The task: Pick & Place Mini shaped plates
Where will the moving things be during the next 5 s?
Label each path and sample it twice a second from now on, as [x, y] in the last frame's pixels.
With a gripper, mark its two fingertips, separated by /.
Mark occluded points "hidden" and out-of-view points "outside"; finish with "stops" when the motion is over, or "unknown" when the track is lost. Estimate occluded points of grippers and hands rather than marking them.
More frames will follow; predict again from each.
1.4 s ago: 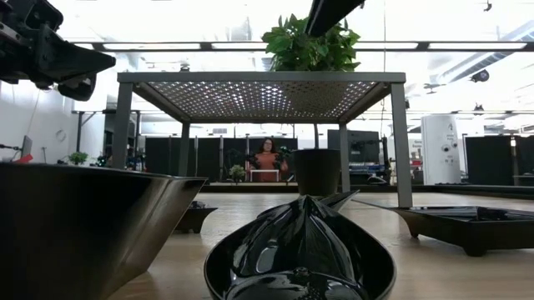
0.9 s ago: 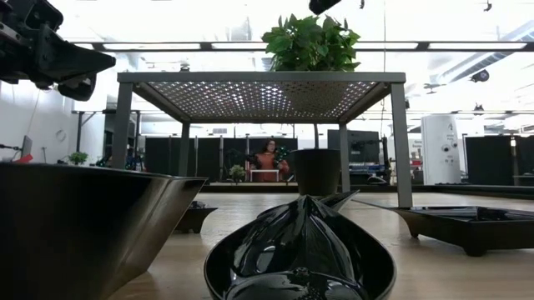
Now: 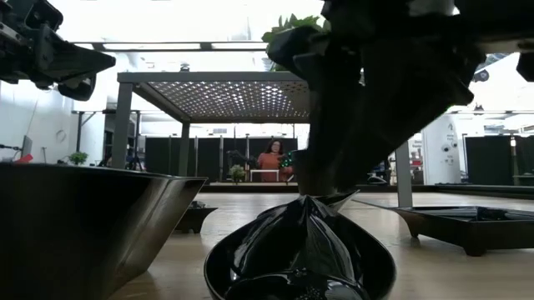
small black teardrop plate: [305, 215] [305, 216] [305, 216] [305, 217] [302, 207] [292, 160] [277, 76] [297, 14] [305, 19] [303, 42] [305, 59]
robot's right gripper: [334, 185]/[313, 175] [331, 199]/[318, 191] [330, 207]/[317, 198] [332, 214]/[318, 205] [323, 217]/[323, 216] [292, 164]/[292, 164] [274, 74]/[274, 74] [306, 2]/[306, 2] [303, 22]/[303, 22] [307, 54]/[307, 54] [305, 61]/[305, 61]

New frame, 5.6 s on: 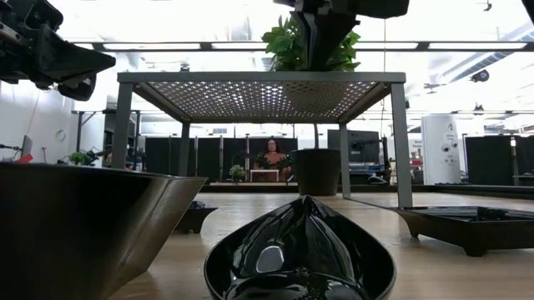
robot's right gripper: [311, 76]/[311, 76] [311, 70]/[311, 70] [313, 67]/[310, 66] [322, 44]/[318, 42] outside outside [393, 40]/[383, 41] [377, 51]/[359, 50] [430, 51]/[369, 34] [446, 99]/[369, 57] [386, 213]/[330, 179]

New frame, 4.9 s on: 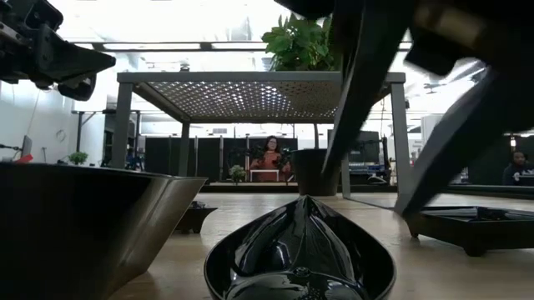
small black teardrop plate: [300, 260] [300, 260] [293, 260] [246, 202] [272, 127] [298, 53] [298, 22] [306, 52] [309, 62] [309, 68] [310, 72]
robot's right gripper: [394, 201]/[334, 165] [387, 258]/[334, 225] [363, 252]/[338, 236] [310, 214]/[310, 213] [309, 147]/[308, 147] [330, 60]/[330, 60] [298, 7]/[298, 7] [308, 54]/[308, 54] [307, 59]/[307, 59] [306, 59]/[304, 59] [306, 57]/[303, 57]

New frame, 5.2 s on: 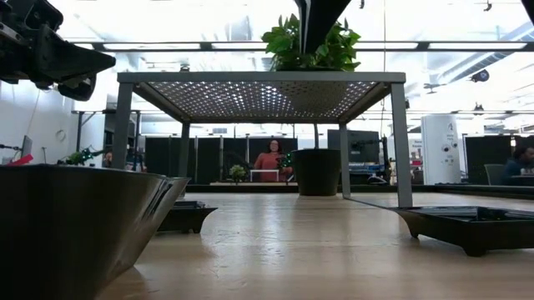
robot's right gripper: [307, 55]/[304, 54] [316, 37]/[313, 37] [313, 33]/[311, 34] [312, 32]/[310, 33] [318, 26]/[315, 27] [325, 16]/[322, 18] outside [422, 15]/[405, 19] outside/[492, 97] outside outside

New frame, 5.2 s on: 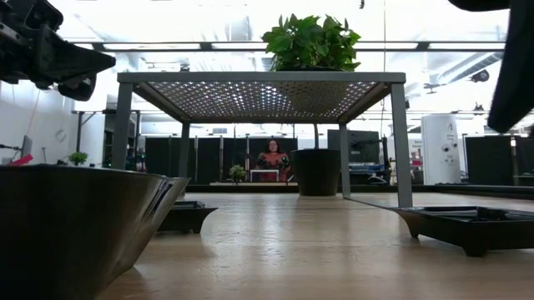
robot's left gripper: [110, 66]/[110, 66] [110, 66]/[110, 66] [110, 66]/[110, 66] [110, 66]/[110, 66] [110, 66]/[110, 66] [110, 66]/[109, 66] [110, 66]/[110, 66] [110, 66]/[110, 66] [110, 26]/[110, 26] [115, 5]/[115, 5] outside
robot's right gripper: outside/[502, 134] [458, 117]/[442, 110] [383, 119]/[376, 115] [368, 89]/[361, 86] outside outside/[526, 135] [510, 50]/[497, 52] outside outside outside outside

